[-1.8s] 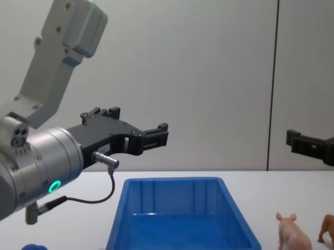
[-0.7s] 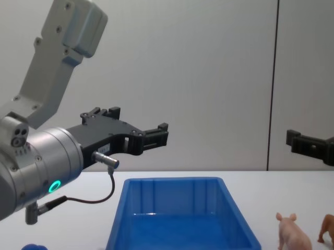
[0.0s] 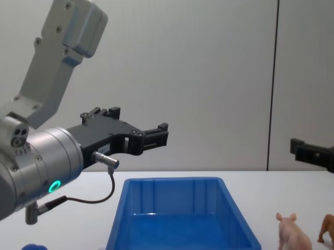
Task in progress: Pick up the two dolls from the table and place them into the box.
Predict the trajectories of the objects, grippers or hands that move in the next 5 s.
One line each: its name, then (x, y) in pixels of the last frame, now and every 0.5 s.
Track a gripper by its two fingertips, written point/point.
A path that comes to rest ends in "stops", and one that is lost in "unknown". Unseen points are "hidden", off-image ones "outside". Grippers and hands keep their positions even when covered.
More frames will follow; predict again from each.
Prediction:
brown toy lion: (328, 230) (328, 230) (328, 230) (328, 230) (328, 230) (330, 218) (323, 189) (286, 162) (236, 192) (195, 242) (192, 243)
right gripper: (295, 145)/(333, 137) (317, 180)/(333, 170) (333, 209)/(333, 198) (332, 223)/(333, 212) (330, 233)/(333, 223) outside (313, 173)/(328, 168) (282, 161)/(298, 155) (231, 155)/(255, 148) (190, 160)/(227, 149) (201, 164)/(244, 152)

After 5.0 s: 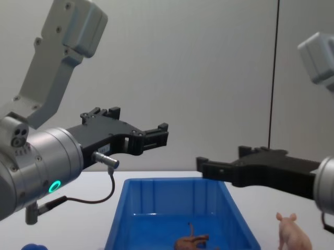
brown toy lion: (192, 243) (192, 243) (192, 243) (192, 243) (192, 243) (192, 243) (192, 243) (192, 243) (192, 243) (185, 245) (184, 245)
pink toy pig: (293, 235) (293, 235) (293, 235) (293, 235) (293, 235) (294, 235) (295, 222) (276, 188) (231, 160) (189, 224) (181, 227)
right gripper: (201, 164)/(244, 152) (244, 164)/(291, 152) (277, 186)/(327, 173) (277, 209)/(324, 197) (278, 232)/(320, 221) (283, 243)/(313, 234) (287, 230)/(310, 224) (268, 196)/(291, 190) (224, 168)/(247, 164) (194, 166)/(228, 159) (210, 161)/(256, 154)

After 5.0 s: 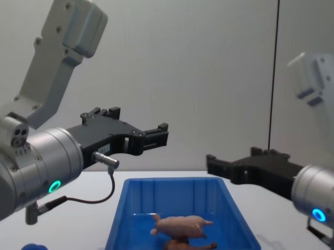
round blue toy: (34, 248) (34, 248) (34, 248) (34, 248) (34, 248) hidden hidden (40, 247) (48, 227) (68, 188) (111, 155)
left gripper: (115, 114)/(164, 130) (115, 114)/(164, 130) (109, 118)/(157, 134) (75, 141)/(124, 155) (35, 180)/(87, 194) (19, 214)/(69, 226) (15, 241)/(53, 247) (27, 243)/(47, 245) (37, 214)/(54, 218) (58, 174)/(72, 177) (102, 142)/(114, 146)
right gripper: (210, 161)/(256, 154) (251, 153)/(301, 146) (267, 149)/(319, 144) (273, 148)/(325, 143) stops

